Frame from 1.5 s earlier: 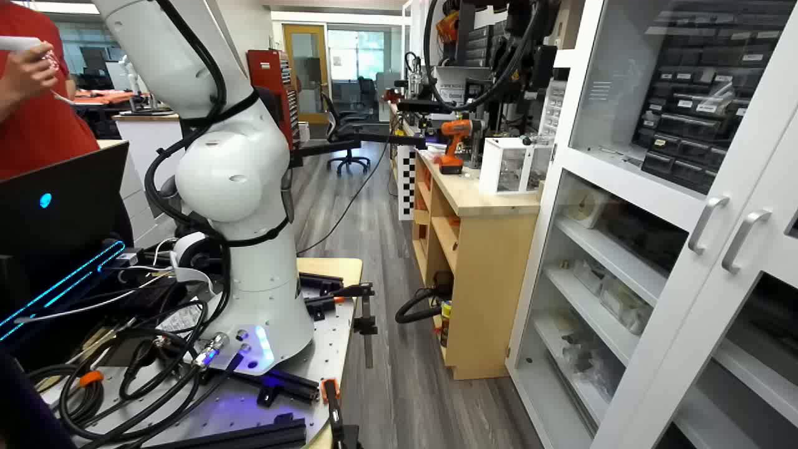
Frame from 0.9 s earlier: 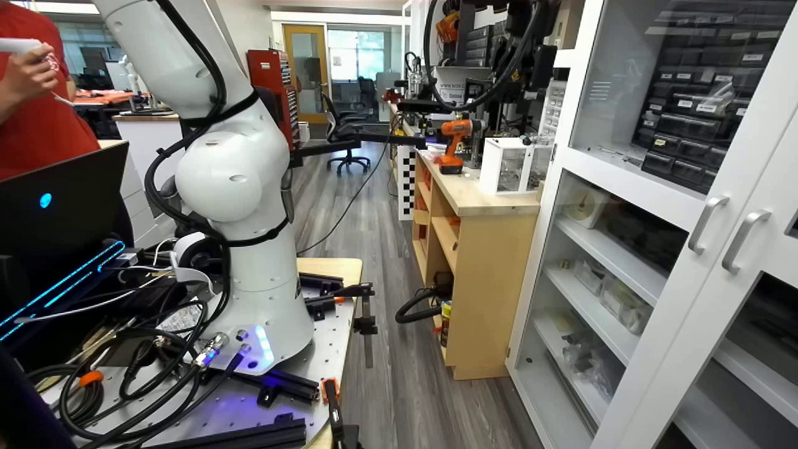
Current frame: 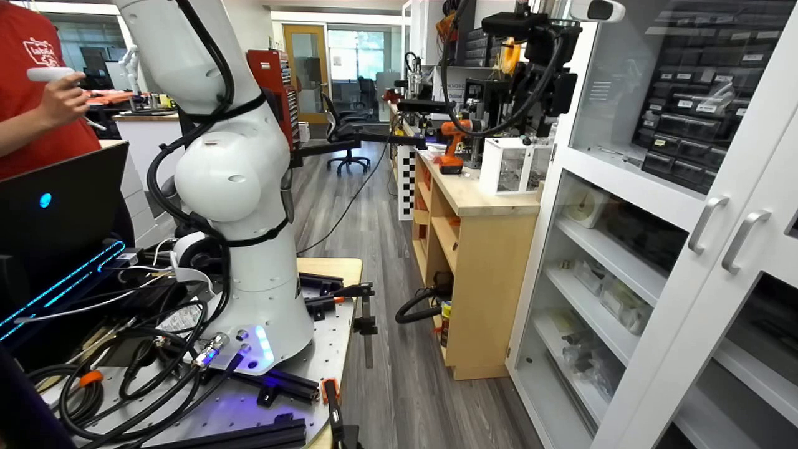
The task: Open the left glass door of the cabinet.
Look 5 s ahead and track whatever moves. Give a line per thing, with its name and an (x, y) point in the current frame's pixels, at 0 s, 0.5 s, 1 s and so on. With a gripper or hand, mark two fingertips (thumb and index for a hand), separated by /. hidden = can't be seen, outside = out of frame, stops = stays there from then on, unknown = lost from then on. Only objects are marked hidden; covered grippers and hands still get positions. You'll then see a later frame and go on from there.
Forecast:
human hand on the left: (82, 75)/(82, 91) (71, 56)/(70, 72) (62, 41)/(59, 56) (66, 49)/(66, 65) (71, 58)/(73, 74) (80, 60)/(83, 76) (126, 55)/(124, 72) (164, 56)/(165, 69) (178, 63)/(180, 75) (186, 71)/(188, 82) (194, 79)/(196, 90)
gripper: (542, 136)/(517, 122) (562, 148)/(535, 134) (564, 148)/(537, 135) (564, 156)/(537, 142) (586, 167)/(556, 152) (623, 168)/(585, 156) (646, 172)/(605, 160) (651, 170)/(611, 158) (685, 175)/(643, 167) (691, 186)/(651, 176) (697, 202)/(657, 190)

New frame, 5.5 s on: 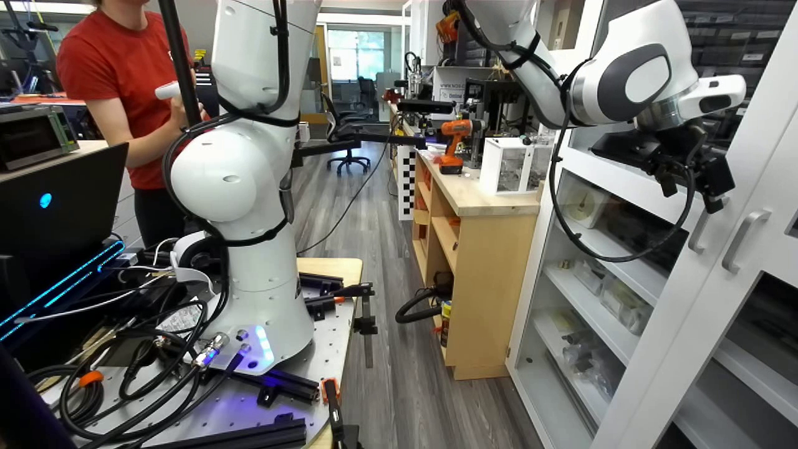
white-framed glass cabinet door: (640, 207) (640, 207) (640, 207) (640, 207) (639, 207) (633, 207) (614, 207) (596, 206) (582, 204) (575, 203) (571, 203)
human hand on the left: (197, 90)/(199, 102) (189, 78)/(191, 91) (178, 75)/(182, 86) (167, 72)/(172, 82) (149, 65)/(152, 77) (131, 60)/(135, 71) (122, 52)/(126, 63) (119, 44)/(123, 54) (116, 41)/(120, 52) (112, 37)/(116, 49) (96, 31)/(102, 46)
gripper: (714, 209)/(673, 195) (723, 212)/(688, 201) (723, 205)/(710, 201) (723, 205)/(714, 202) (721, 204)/(713, 202) (711, 204)/(704, 202) (663, 203)/(658, 201) (621, 200)/(618, 198) (594, 197)/(592, 195) (579, 195)/(578, 194) (570, 177)/(567, 174)

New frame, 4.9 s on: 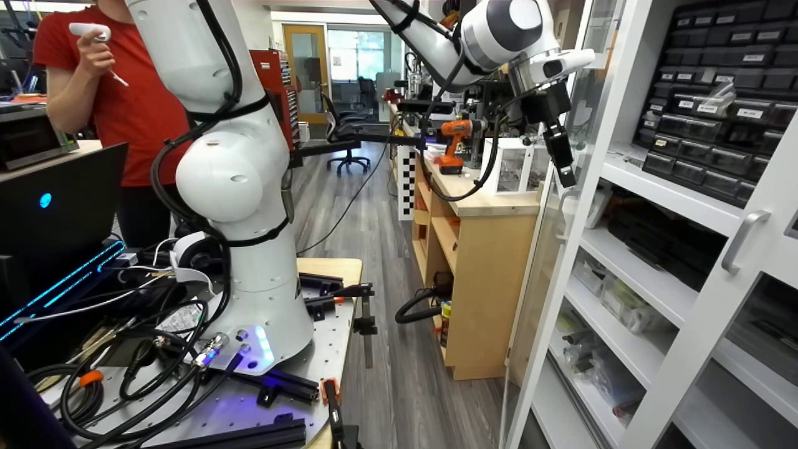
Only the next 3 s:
human hand on the left: (100, 31)/(106, 46) (85, 31)/(92, 45) (66, 14)/(72, 28) (47, 12)/(51, 26) (30, 17)/(33, 31) (45, 34)/(44, 49) (63, 46)/(62, 60)
gripper: (571, 186)/(569, 183) (567, 160)/(564, 157) (560, 146)/(556, 141) (546, 123)/(537, 119) (550, 116)/(534, 113) (583, 126)/(551, 122) (598, 161)/(556, 151)

